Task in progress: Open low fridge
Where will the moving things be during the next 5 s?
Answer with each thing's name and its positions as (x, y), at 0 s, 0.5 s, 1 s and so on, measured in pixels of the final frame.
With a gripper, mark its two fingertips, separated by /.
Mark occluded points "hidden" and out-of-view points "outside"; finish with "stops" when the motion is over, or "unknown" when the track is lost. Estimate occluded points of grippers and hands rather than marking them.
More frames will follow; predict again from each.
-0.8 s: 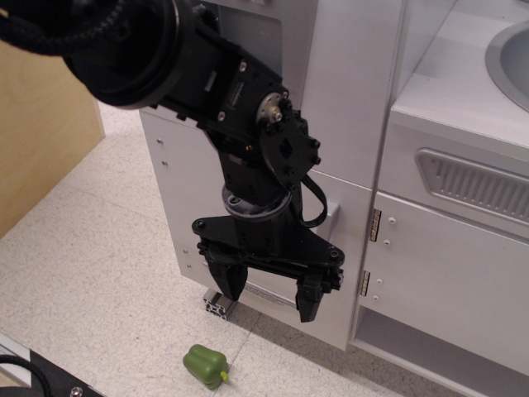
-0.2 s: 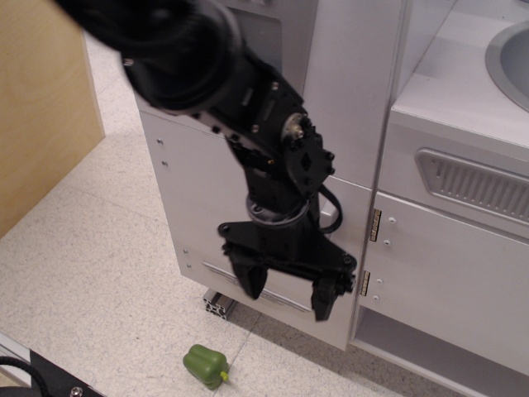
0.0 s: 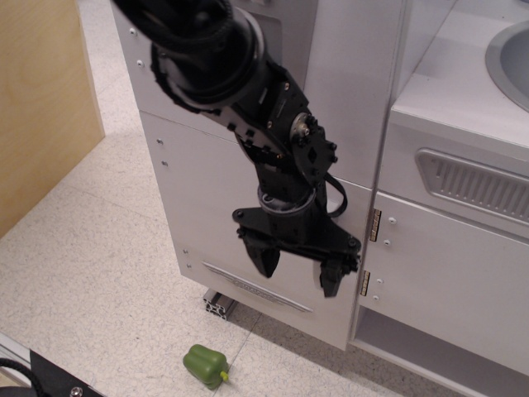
white lower fridge door: (256, 232) (256, 232) (256, 232) (251, 238) (246, 244) (240, 249) (239, 251) (229, 257) (182, 273) (129, 283) (101, 285)
black robot gripper: (269, 277)/(330, 297) (295, 246)/(347, 261) (309, 245)/(336, 253) (293, 255)/(318, 263) (277, 233)/(319, 246) (260, 211)/(321, 230) (288, 207)/(347, 230) (281, 223)/(338, 249) (217, 246)/(272, 273) (148, 248)/(200, 275) (104, 241)/(155, 266)

